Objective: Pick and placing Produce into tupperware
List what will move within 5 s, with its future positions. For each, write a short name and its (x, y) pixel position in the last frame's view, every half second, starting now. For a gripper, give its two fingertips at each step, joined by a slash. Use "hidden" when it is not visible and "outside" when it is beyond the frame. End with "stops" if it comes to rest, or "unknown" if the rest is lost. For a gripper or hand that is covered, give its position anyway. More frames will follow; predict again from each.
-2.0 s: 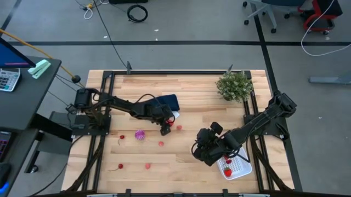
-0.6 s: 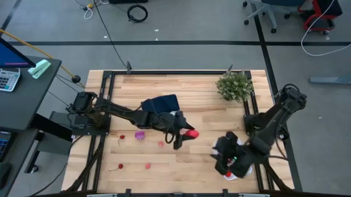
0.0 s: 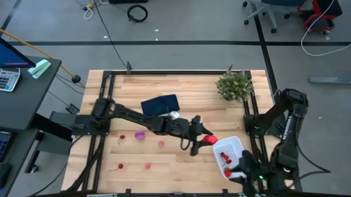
large red toy fruit: (210, 140) (224, 147) (224, 149) (222, 148) (222, 148) (224, 148) (224, 149) (224, 156) (223, 159) stops
red toy strawberry: (228, 172) (228, 172) (228, 172) (228, 172) (226, 170) (222, 168) stops
pair of red cherries: (224, 156) (224, 156) (224, 156) (225, 156) (224, 153) (221, 148) (220, 147) (220, 147) (220, 147) (220, 147) hidden
robot's left gripper: (213, 135)/(213, 144) (230, 144)/(230, 153) (227, 144)/(227, 153) (224, 146)/(223, 154) (223, 145)/(222, 153) (227, 144)/(226, 152) (228, 145)/(226, 154) (228, 146)/(226, 156) (224, 135)/(222, 145) (170, 127)/(168, 135) (148, 119)/(147, 125)
robot's right gripper: (229, 180)/(229, 172) (240, 187)/(238, 178) (240, 187)/(238, 177) (240, 187)/(238, 177) (240, 187)/(238, 177) (240, 186)/(238, 177) (240, 186)/(238, 177) (240, 186)/(238, 177) (238, 184)/(236, 175) (208, 146)/(211, 138) (192, 141)/(195, 134)

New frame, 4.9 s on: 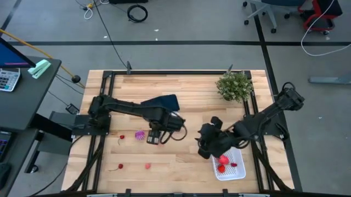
purple toy onion: (140, 135) (140, 135) (140, 135) (140, 135) (140, 135) (140, 135) (140, 135) (142, 135) (145, 136) (158, 135) (176, 129)
robot's left gripper: (156, 123)/(154, 131) (135, 117)/(136, 123) (128, 122)/(131, 127) (129, 123)/(132, 127) (135, 127)/(137, 134) (138, 129)/(140, 137) (139, 129)/(141, 138) (140, 131)/(143, 139) (143, 132)/(145, 141) (160, 133)/(160, 142) (172, 119)/(172, 129)
robot's right gripper: (195, 139)/(198, 133) (183, 150)/(184, 142) (181, 145)/(181, 138) (180, 142)/(180, 134) (179, 141)/(180, 133) (180, 141)/(180, 134) (180, 141)/(180, 134) (180, 141)/(180, 134) (180, 141)/(180, 134) (191, 139)/(193, 131) (216, 153)/(217, 145)

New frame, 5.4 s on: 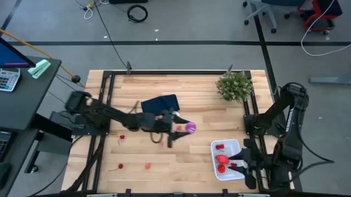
purple toy onion: (190, 127) (219, 148) (220, 155) (219, 154) (219, 151) (221, 149) (222, 148) (222, 149) (222, 149) (219, 149) (219, 148)
robot's left gripper: (191, 123)/(191, 133) (219, 143)/(218, 154) (220, 150)/(218, 161) (220, 148)/(217, 159) (220, 147)/(218, 157) (223, 144)/(221, 154) (221, 144)/(219, 155) (222, 143)/(219, 153) (224, 144)/(222, 154) (221, 145)/(218, 155) (221, 143)/(218, 154)
robot's right gripper: (228, 167)/(228, 159) (231, 170)/(231, 161) (232, 169)/(232, 161) (228, 174)/(228, 166) (227, 178)/(227, 170) (227, 179)/(227, 171) (228, 179)/(227, 171) (229, 177)/(228, 169) stops

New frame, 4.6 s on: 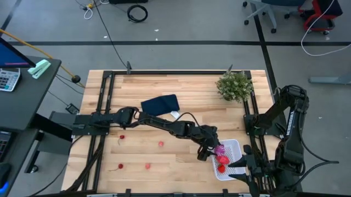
robot's left gripper: (221, 146)/(217, 155) (222, 143)/(219, 154) (222, 139)/(218, 152) (172, 118)/(170, 128) (156, 104)/(156, 112) (138, 88)/(139, 95) (130, 84)/(131, 91) stops
robot's right gripper: (229, 176)/(228, 167) (228, 175)/(228, 166) (228, 176)/(227, 167) (214, 155)/(216, 146) (190, 136)/(195, 130) (177, 138)/(180, 133) (175, 131)/(179, 126) (176, 127)/(180, 121) (177, 129)/(181, 124) (180, 130)/(182, 128) (200, 144)/(201, 142)

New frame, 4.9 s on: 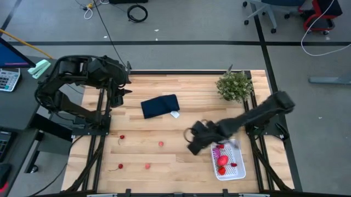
robot's right gripper: (193, 140)/(195, 138) (222, 157)/(224, 155) (219, 158)/(221, 156) (213, 154)/(219, 149) (177, 138)/(181, 132) (161, 147)/(163, 141) (158, 144)/(160, 137) (158, 143)/(160, 136) (157, 142)/(159, 135) stops

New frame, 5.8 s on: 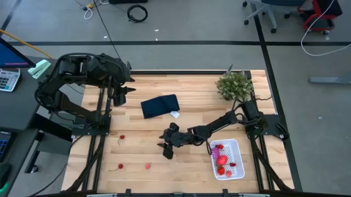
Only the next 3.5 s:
pink raspberry: (161, 144) (160, 144) (160, 144) hidden (220, 166) (222, 168) stops
robot's left gripper: (134, 81)/(135, 90) (134, 82)/(135, 90) (134, 82)/(135, 90) (133, 82)/(135, 90) (133, 82)/(135, 90) (134, 82)/(135, 90) (129, 90)/(131, 97) (116, 114)/(119, 120)
robot's right gripper: (157, 145)/(159, 138) (156, 149)/(158, 142) (161, 147)/(162, 144) (201, 154)/(202, 152) (227, 172)/(232, 169) (193, 158)/(197, 152) (160, 157)/(162, 151) (160, 159)/(161, 153)

